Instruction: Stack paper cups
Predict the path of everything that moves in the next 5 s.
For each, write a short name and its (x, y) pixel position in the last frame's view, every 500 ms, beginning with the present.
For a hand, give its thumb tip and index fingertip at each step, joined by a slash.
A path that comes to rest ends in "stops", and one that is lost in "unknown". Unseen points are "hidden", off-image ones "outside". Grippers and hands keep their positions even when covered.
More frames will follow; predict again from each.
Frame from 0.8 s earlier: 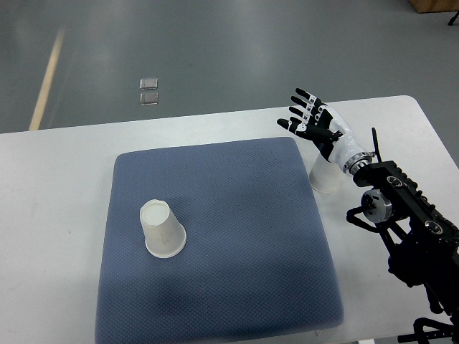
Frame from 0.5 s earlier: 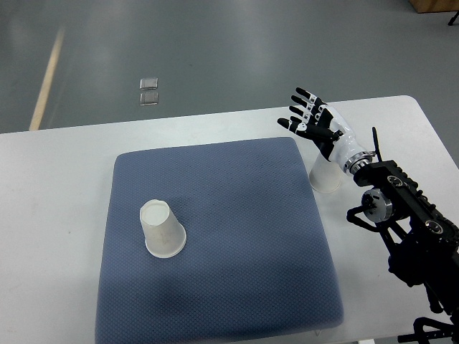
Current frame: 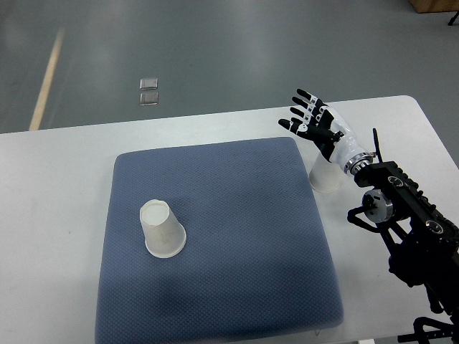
white paper cup: (327, 169) (327, 169) (327, 169) (327, 169) (327, 169) (327, 169) (327, 169) (328, 170) (308, 142) (271, 118) (178, 159)
five-fingered robot hand: (280, 121)/(298, 91) (275, 110)/(292, 77) (287, 118)/(295, 73) (299, 152)/(290, 102) (309, 171)/(291, 125) (323, 173)/(303, 132) (336, 174)/(315, 140) (336, 171)/(319, 146) (316, 140)/(299, 116) (279, 115)/(259, 89) (184, 154)/(157, 131)

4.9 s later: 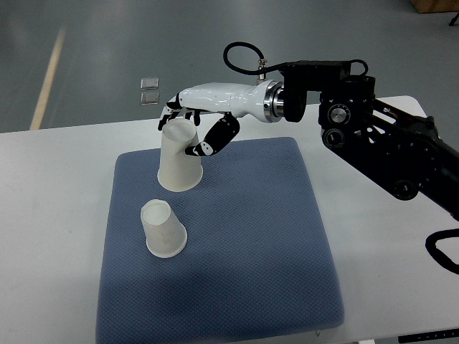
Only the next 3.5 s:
white paper cup: (180, 156) (169, 170) (157, 184) (146, 198) (150, 203) (155, 206) (160, 222) (161, 226)
five-fingered robot hand: (186, 151)/(159, 128) (174, 165)/(145, 144) (162, 179)/(131, 159) (149, 193)/(117, 174) (153, 199)/(121, 181) (158, 203)/(127, 185) (171, 212)/(118, 179) (183, 167)/(145, 115)

